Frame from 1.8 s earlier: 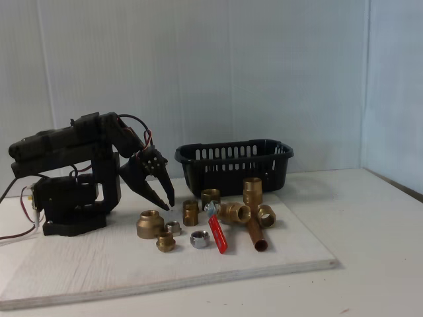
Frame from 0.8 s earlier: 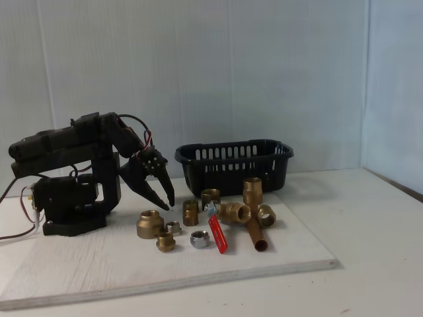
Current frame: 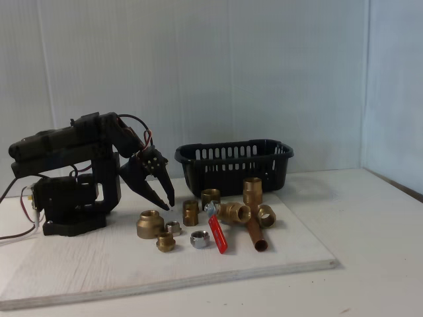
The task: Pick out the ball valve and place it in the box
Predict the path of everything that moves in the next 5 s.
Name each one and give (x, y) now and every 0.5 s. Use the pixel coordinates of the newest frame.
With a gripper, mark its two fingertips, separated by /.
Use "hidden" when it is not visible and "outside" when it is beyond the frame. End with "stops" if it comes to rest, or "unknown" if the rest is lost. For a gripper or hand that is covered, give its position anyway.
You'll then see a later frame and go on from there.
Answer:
gripper: (171, 208)/(171, 208) (172, 207)/(173, 207) (186, 123)/(186, 122) (201, 111)/(202, 110) (213, 150)/(213, 150) (213, 168)/(214, 167) (212, 176)/(217, 176) (193, 175)/(223, 176) (197, 174)/(227, 171) (198, 187)/(226, 183) (197, 190)/(238, 182)

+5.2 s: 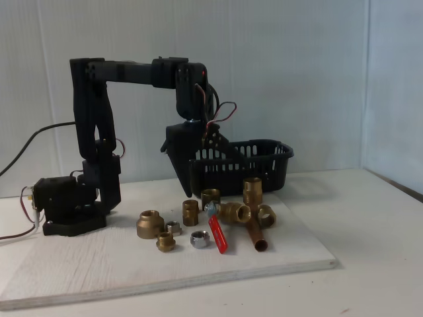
copper pipe: (254, 230) (254, 230) (254, 230) (254, 230) (254, 230) (255, 230) (256, 229) (258, 228) (267, 224) stops
short brass coupling: (265, 215) (265, 215) (265, 215) (265, 215) (265, 215) (265, 215) (265, 215) (266, 215) (272, 214) stops
gripper: (191, 194)/(233, 188) (189, 197)/(229, 191) (193, 221)/(228, 216) (205, 219)/(238, 212) (203, 220)/(237, 213) (199, 223)/(233, 217) (204, 228)/(237, 222) (205, 228)/(238, 222) (209, 227)/(228, 223) (206, 229)/(222, 226) (206, 229)/(221, 226)

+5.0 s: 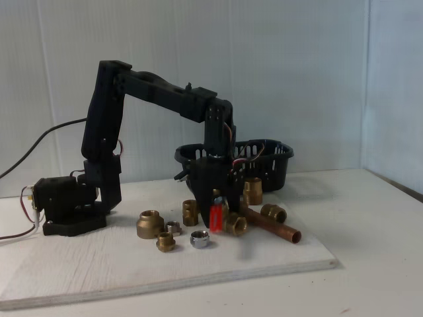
brass ball valve with red handle: (226, 219) (222, 221) (225, 203) (230, 181) (244, 149) (243, 112) (223, 114) (221, 146) (225, 146) (235, 133) (249, 120)
gripper: (206, 229)/(221, 226) (205, 229)/(213, 228) (196, 205)/(204, 204) (211, 190)/(219, 189) (237, 161)/(245, 160) (241, 118)/(248, 114) (212, 122)/(218, 119) (211, 136)/(217, 134) (211, 144)/(217, 142) (227, 125)/(233, 122) (237, 112)/(243, 108)

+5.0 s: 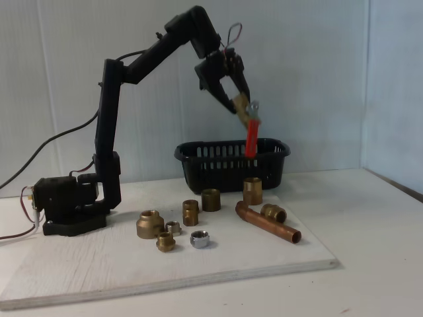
brass ball valve with red handle: (249, 120) (247, 86) (240, 85) (230, 102) (224, 135) (222, 145) (224, 146) (226, 152) (228, 165) (228, 170) (228, 170)
tall threaded brass adapter: (252, 192) (252, 192) (252, 192) (252, 192) (252, 192) (252, 192) (252, 192) (254, 194) (258, 200) stops
black plastic basket: (232, 165) (232, 165) (232, 165) (232, 165) (233, 162) (235, 162) (236, 165) (237, 168) stops
gripper: (237, 112)/(243, 108) (236, 83)/(240, 78) (227, 83)/(230, 78) (216, 105)/(218, 102) (209, 136)/(211, 134) (207, 142)/(210, 140) (212, 136)/(214, 134) (211, 129)/(217, 124) (211, 129)/(217, 124) (227, 113)/(233, 106) (247, 128)/(262, 121)

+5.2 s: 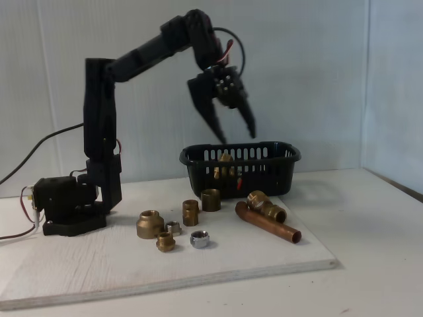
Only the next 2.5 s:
gripper: (229, 146)/(245, 142) (202, 143)/(213, 133) (196, 155)/(203, 142) (195, 190)/(204, 179) (182, 202)/(193, 193) (182, 202)/(193, 192)

